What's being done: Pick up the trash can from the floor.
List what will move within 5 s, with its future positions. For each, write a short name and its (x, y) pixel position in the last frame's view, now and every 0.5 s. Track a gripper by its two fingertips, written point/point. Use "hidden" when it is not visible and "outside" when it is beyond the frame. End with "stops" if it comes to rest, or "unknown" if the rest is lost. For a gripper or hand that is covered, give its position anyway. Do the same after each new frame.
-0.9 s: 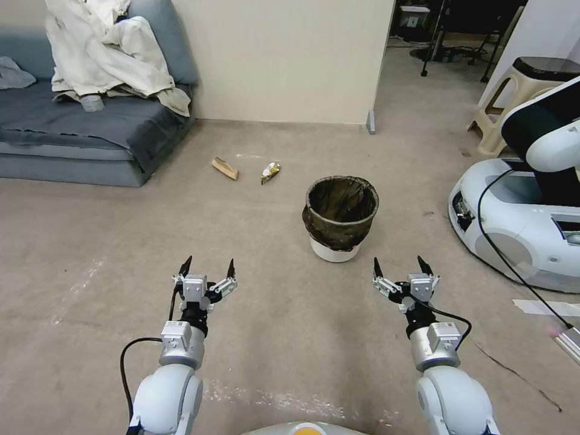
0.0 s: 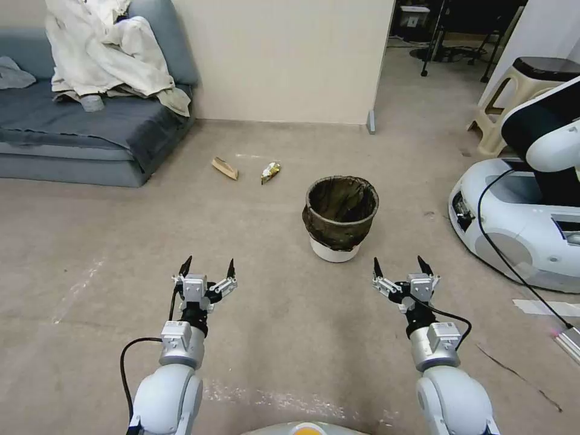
white trash can with black liner: (340, 218) (340, 218) (329, 218) (304, 218) (278, 218) (253, 218) (248, 221) (245, 231) (242, 248) (241, 258) (240, 260)
robot's left gripper: (193, 255)/(234, 257) (182, 230)/(227, 233) (158, 191)/(215, 197) (161, 193)/(217, 199) (162, 200)/(216, 205) (159, 200)/(214, 203) (158, 203)/(212, 205) (162, 203)/(215, 206) (162, 202)/(214, 205) (173, 209)/(218, 215) (186, 216)/(223, 221)
robot's right gripper: (419, 256)/(376, 257) (437, 246)/(390, 245) (458, 241)/(406, 238) (459, 240)/(407, 237) (464, 237)/(411, 234) (464, 236)/(411, 233) (463, 237)/(410, 234) (464, 237)/(411, 234) (461, 235)/(409, 232) (457, 237)/(405, 235) (446, 240)/(397, 238)

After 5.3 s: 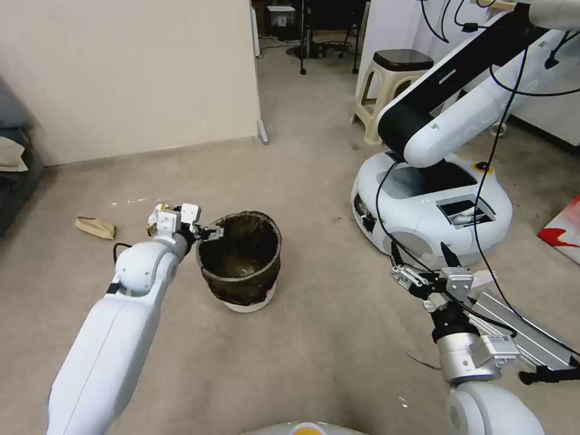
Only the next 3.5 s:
white trash can with black liner: (240, 260) (240, 260) (240, 260) (238, 260) (237, 255) (238, 251) (234, 240) (229, 230)
robot's left gripper: (191, 215)/(225, 221) (194, 218)/(226, 224) (191, 222)/(223, 227) (192, 233)/(214, 236) (199, 237)/(206, 238) (203, 235)/(205, 235) (196, 230)/(197, 230) (188, 217)/(189, 217)

